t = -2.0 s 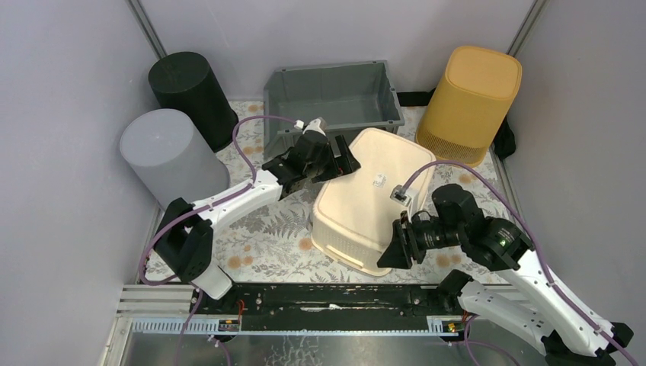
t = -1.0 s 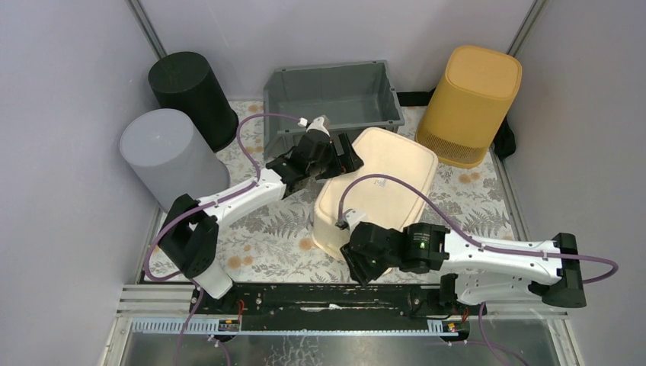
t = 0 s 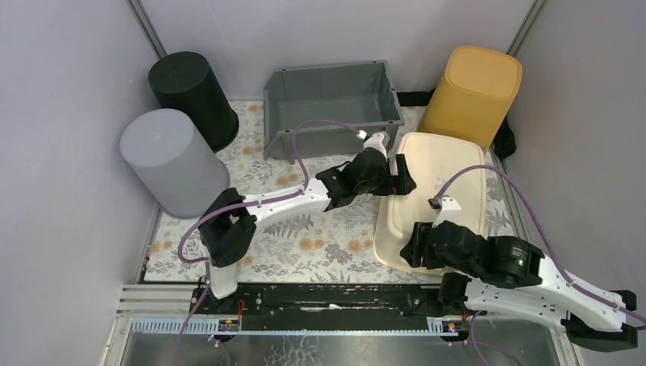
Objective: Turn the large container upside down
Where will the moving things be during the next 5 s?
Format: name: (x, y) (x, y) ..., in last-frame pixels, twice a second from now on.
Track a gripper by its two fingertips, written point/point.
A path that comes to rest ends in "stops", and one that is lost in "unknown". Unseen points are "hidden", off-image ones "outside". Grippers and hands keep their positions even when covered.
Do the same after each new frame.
cream basket: (430, 202) (430, 202) (432, 199) (434, 197) (442, 197) (449, 199) (449, 200) (448, 201) (449, 203) (472, 208) (489, 210)
robot's left gripper: (385, 184)/(411, 183) (369, 200)/(395, 200) (376, 200)/(400, 200) (385, 200)/(410, 202) (393, 198)/(418, 200) (402, 199)/(428, 201) (392, 213)/(417, 216) (396, 213)/(421, 218) (401, 218)/(425, 224) (425, 219)/(449, 223) (439, 217)/(463, 217)
robot's right gripper: (401, 252)/(416, 250) (407, 256)/(426, 256) (434, 239)/(449, 245) (431, 218)/(449, 223) (397, 192)/(419, 193) (374, 200)/(395, 195) (358, 214)/(371, 208) (361, 222)/(371, 212) (379, 221)/(384, 213) (382, 218)/(387, 210) (392, 218)/(397, 210)

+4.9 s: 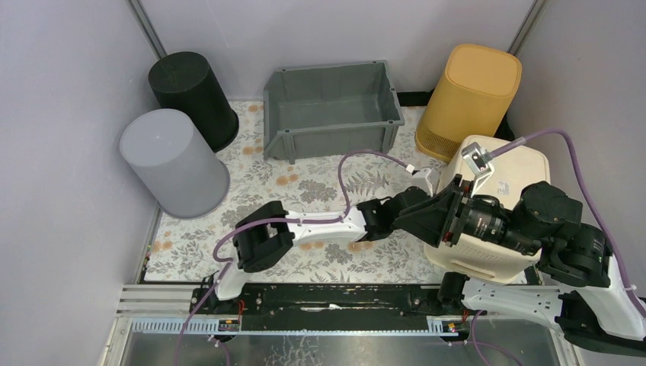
cream basket: (488, 210) (498, 210) (493, 209) (478, 208) (469, 209) (470, 210) (473, 210) (475, 209) (476, 204) (477, 198) (478, 196)
robot's left gripper: (436, 217)/(460, 218) (446, 215)/(471, 215) (436, 204)/(458, 206) (413, 200)/(435, 204) (414, 206)/(428, 212) (421, 211)/(424, 220) (423, 263)/(434, 282) (453, 254)/(468, 275) (471, 252)/(487, 272) (477, 234)/(493, 251) (465, 232)/(478, 249)
robot's right gripper: (392, 218)/(397, 211) (394, 217)/(400, 210) (387, 218)/(394, 210) (369, 219)/(382, 207) (373, 222)/(386, 209) (388, 224)/(399, 208) (399, 223)/(408, 207) (417, 219)/(422, 204) (425, 221)/(428, 205) (417, 221)/(422, 205) (396, 221)/(403, 206)

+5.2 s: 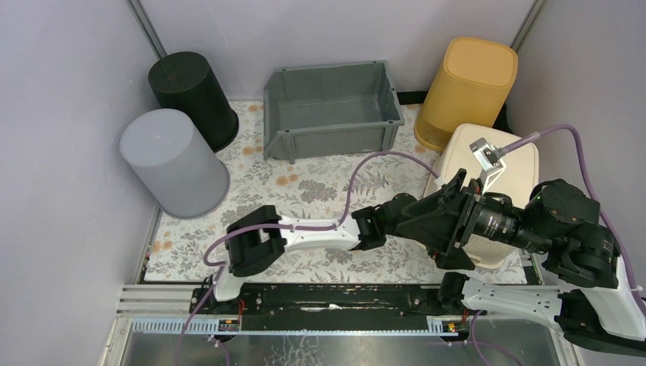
large grey crate: (332, 111) (332, 111) (332, 111) (332, 111) (332, 111) (332, 111) (337, 116) (345, 124) (346, 148) (348, 161) (348, 161)
robot's left gripper: (461, 235)/(473, 254) (412, 230)/(429, 249) (334, 226)/(356, 234) (318, 233)/(340, 239) (313, 237)/(334, 243) (314, 241)/(336, 246) (319, 243)/(342, 249) (320, 245)/(342, 251) (317, 244)/(337, 250) (307, 240)/(326, 245) (301, 237)/(320, 242)
robot's right gripper: (394, 223)/(399, 207) (392, 226)/(394, 207) (329, 176)/(348, 159) (306, 138)/(330, 131) (311, 122)/(330, 114) (317, 133)/(332, 118) (322, 142)/(332, 125) (330, 147)/(336, 139) (314, 170)/(321, 165) (301, 171)/(312, 172) (305, 160)/(323, 156)

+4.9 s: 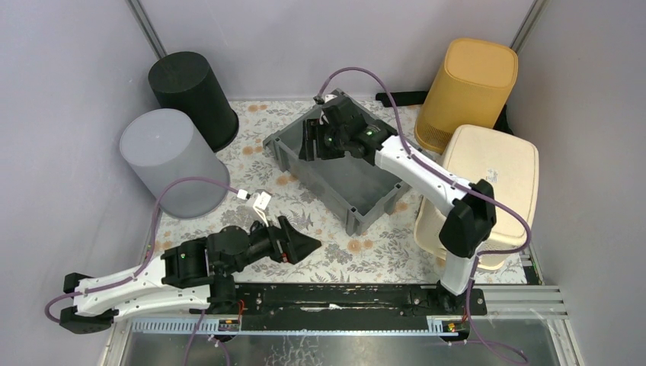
large grey crate: (348, 161) (348, 161) (348, 161) (346, 161) (334, 160) (340, 153) (342, 146) (354, 145) (370, 150) (384, 155) (387, 158)
robot's left gripper: (302, 238)/(321, 242) (299, 229)/(317, 235) (298, 228)/(316, 234) (296, 226)/(312, 232) (292, 224)/(308, 231) (289, 216)/(304, 224) (290, 216)/(305, 225) (295, 217)/(313, 226) (307, 218)/(328, 227) (308, 217)/(329, 226) (301, 217)/(320, 227)
robot's right gripper: (301, 157)/(319, 154) (322, 199)/(340, 189) (332, 212)/(343, 205) (338, 210)/(341, 208) (321, 190)/(324, 188) (330, 156)/(333, 157) (336, 144)/(337, 146) (362, 147)/(367, 154) (389, 158)/(412, 165) (421, 168)/(453, 177) (423, 177)/(453, 185)

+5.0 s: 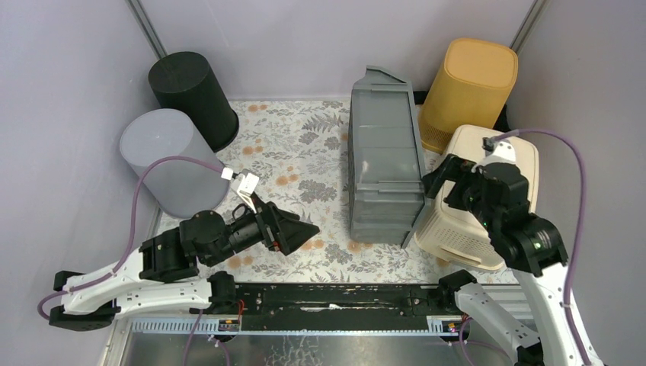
cream basket: (478, 197) (478, 197) (478, 197) (488, 194) (499, 195) stops
robot's left gripper: (301, 217)/(320, 227) (305, 222)/(323, 233) (308, 223)/(325, 235) (310, 225)/(327, 237) (310, 225)/(328, 237) (314, 227)/(332, 238) (307, 228)/(326, 239) (308, 228)/(328, 239) (310, 227)/(330, 237) (309, 227)/(329, 238) (304, 226)/(323, 237)
robot's right gripper: (425, 177)/(456, 185) (449, 197)/(476, 216) (455, 228)/(469, 250) (471, 225)/(482, 249) (495, 218)/(505, 245) (493, 174)/(512, 198) (394, 126)/(426, 136) (419, 130)/(449, 140) (403, 138)/(418, 151) (397, 145)/(398, 149) (389, 144)/(390, 147)

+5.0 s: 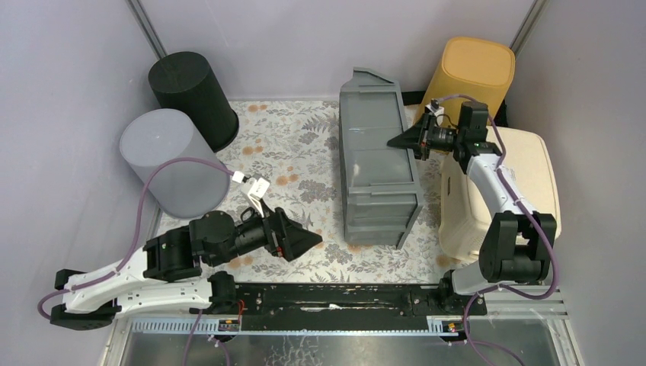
large grey crate: (378, 161) (348, 152) (298, 143) (263, 129) (277, 132) (268, 133) (271, 134) (270, 135) (270, 136) (281, 133) (292, 130)
robot's left gripper: (303, 226)/(323, 236) (295, 214)/(311, 226) (287, 209)/(302, 220) (281, 202)/(294, 214) (288, 203)/(304, 214) (294, 204)/(311, 215) (295, 205)/(312, 216) (288, 202)/(304, 213) (278, 202)/(291, 214) (277, 203)/(290, 215) (285, 203)/(302, 214)
robot's right gripper: (388, 143)/(388, 147) (359, 127)/(358, 130) (310, 121)/(309, 125) (280, 115)/(278, 118) (296, 128)/(294, 131) (300, 134)/(300, 140) (304, 147)/(307, 157) (283, 126)/(288, 139) (269, 135)/(272, 141) (265, 127)/(265, 130) (300, 130)/(299, 132)

